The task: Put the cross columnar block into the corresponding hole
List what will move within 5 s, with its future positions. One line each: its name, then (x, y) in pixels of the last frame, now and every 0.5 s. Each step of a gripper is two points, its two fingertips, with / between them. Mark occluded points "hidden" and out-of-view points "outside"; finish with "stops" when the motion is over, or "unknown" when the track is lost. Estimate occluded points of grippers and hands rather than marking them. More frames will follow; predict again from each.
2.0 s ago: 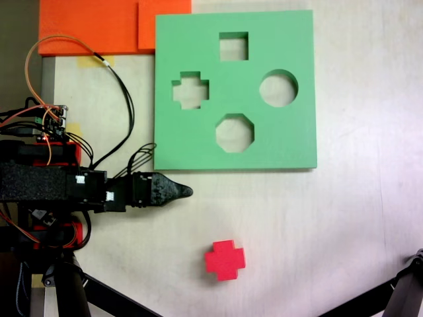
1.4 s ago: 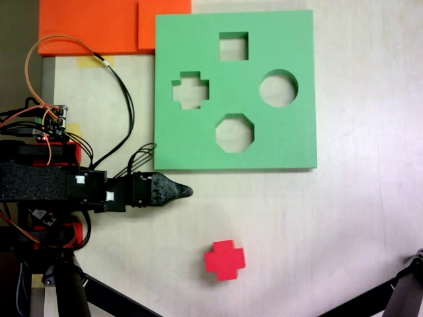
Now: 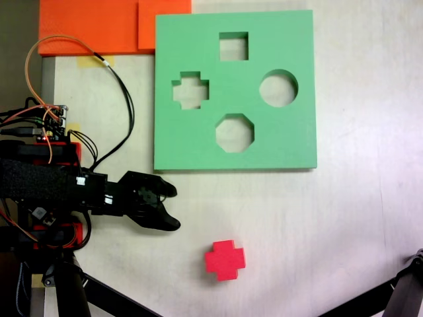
red cross-shaped block: (225, 260) (225, 260) (225, 260) (225, 260) (225, 260) (225, 264) (225, 263) (208, 264) (222, 199) (197, 122) (190, 97)
gripper: (184, 213)/(161, 197) (179, 221)/(154, 200) (200, 244)/(154, 199) (231, 262)/(183, 214) (237, 282)/(195, 232) (240, 284)/(198, 236) (224, 273)/(194, 237) (204, 267)/(177, 231) (220, 212)/(182, 184) (207, 137)/(162, 126) (199, 115)/(155, 108)

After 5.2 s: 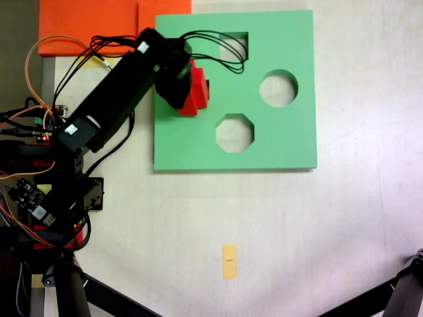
gripper: (205, 102)/(161, 96) (203, 91)/(159, 88) (207, 87)/(164, 84) (215, 86)/(165, 83) (229, 81)/(160, 78) (231, 83)/(160, 79) (230, 81)/(158, 78) (198, 102)/(141, 111) (211, 187)/(175, 181) (204, 197)/(172, 192) (189, 191)/(160, 191)

